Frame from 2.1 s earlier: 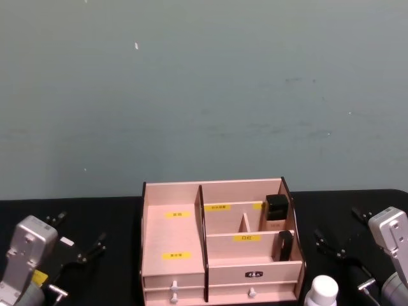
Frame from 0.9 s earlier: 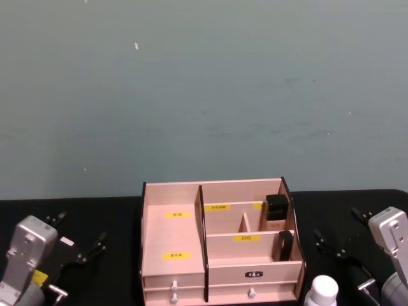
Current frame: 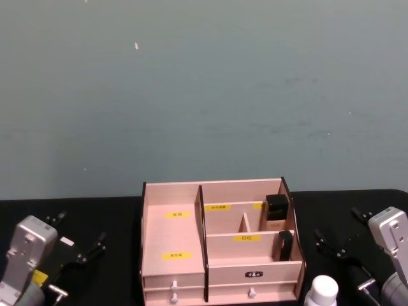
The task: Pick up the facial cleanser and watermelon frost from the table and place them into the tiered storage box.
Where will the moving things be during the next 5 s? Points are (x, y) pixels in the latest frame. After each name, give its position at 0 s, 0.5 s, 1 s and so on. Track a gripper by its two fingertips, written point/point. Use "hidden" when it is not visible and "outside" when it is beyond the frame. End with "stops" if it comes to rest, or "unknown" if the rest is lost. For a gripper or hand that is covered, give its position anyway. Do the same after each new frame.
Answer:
right gripper: (316, 231)/(353, 209) (320, 232)/(358, 210) (326, 239)/(364, 218) (336, 255)/(374, 233) (342, 271)/(378, 251) (343, 285)/(376, 270) (344, 300)/(374, 288) (335, 305)/(363, 289) (318, 303)/(347, 279) (304, 301)/(333, 271) (301, 303)/(329, 271)

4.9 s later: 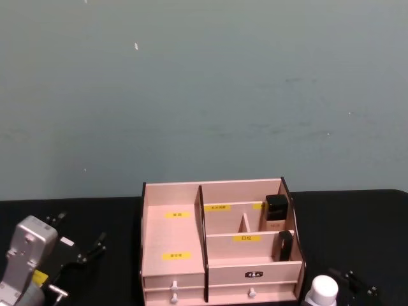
white bottle with white cap: (320, 300) (320, 300) (320, 300) (320, 300) (320, 300) (320, 300) (320, 299) (320, 297) (316, 288) (307, 275) (292, 252)
right gripper: (302, 302)/(330, 271) (301, 304)/(329, 272) (305, 305)/(331, 281) (306, 305)/(331, 285) (306, 305)/(330, 287) (307, 305)/(328, 290) (309, 305)/(327, 292) (308, 304)/(327, 288) (305, 294)/(325, 274) (298, 276)/(319, 256) (283, 251)/(304, 232)

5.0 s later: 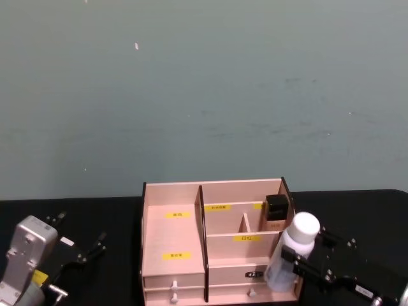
white bottle with white cap: (292, 252) (277, 226) (261, 210) (248, 197) (240, 195) (236, 197) (234, 199) (233, 201) (232, 205) (232, 211) (232, 211)
right gripper: (283, 251)/(304, 232) (267, 224)/(289, 206) (251, 208)/(274, 191) (238, 194)/(261, 179) (229, 191)/(251, 177) (225, 193)/(246, 179) (223, 195)/(245, 182) (222, 197)/(243, 184) (221, 198)/(244, 183) (218, 200)/(246, 180) (218, 201)/(248, 179)

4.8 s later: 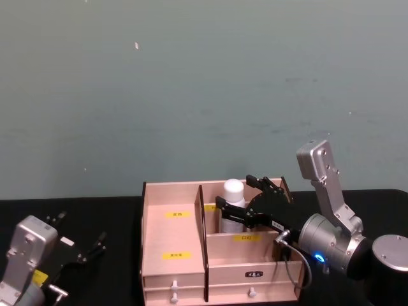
right gripper: (217, 201)/(247, 179) (219, 200)/(250, 179) (237, 209)/(268, 186) (255, 243)/(283, 215) (261, 282)/(286, 253) (262, 305)/(285, 282) (256, 305)/(277, 295) (247, 305)/(267, 300) (239, 305)/(258, 304) (235, 305)/(252, 305) (236, 305)/(251, 305)

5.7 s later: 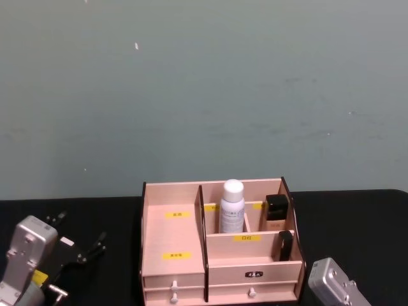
clear jar with blue lid: hidden hidden hidden hidden (256, 305) (241, 301) (219, 284) (203, 268) (192, 254) (181, 239) (175, 232)
right gripper: (237, 305)/(250, 305) (237, 305)/(250, 305) (238, 305)/(249, 305) (242, 305)/(254, 305) (242, 305)/(254, 296) (226, 305)/(238, 281) (204, 292)/(218, 259) (188, 277)/(204, 243) (176, 260)/(195, 229) (164, 243)/(185, 216) (157, 235)/(180, 210)

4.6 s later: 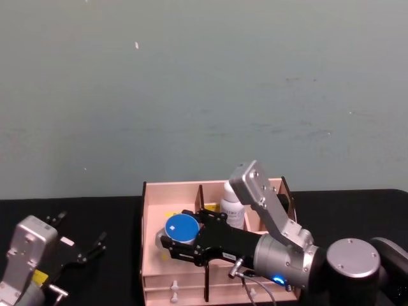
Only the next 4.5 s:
clear jar with blue lid: (179, 236) (174, 231) (169, 230) (169, 229) (169, 230) (169, 230) (167, 237) stops
right gripper: (162, 240)/(183, 214) (156, 233)/(179, 209) (150, 232)/(175, 209) (150, 230)/(175, 208) (150, 231)/(175, 208) (150, 231)/(175, 208) (148, 233)/(177, 207) (147, 235)/(178, 207) (171, 225)/(205, 199) (211, 208)/(249, 186)

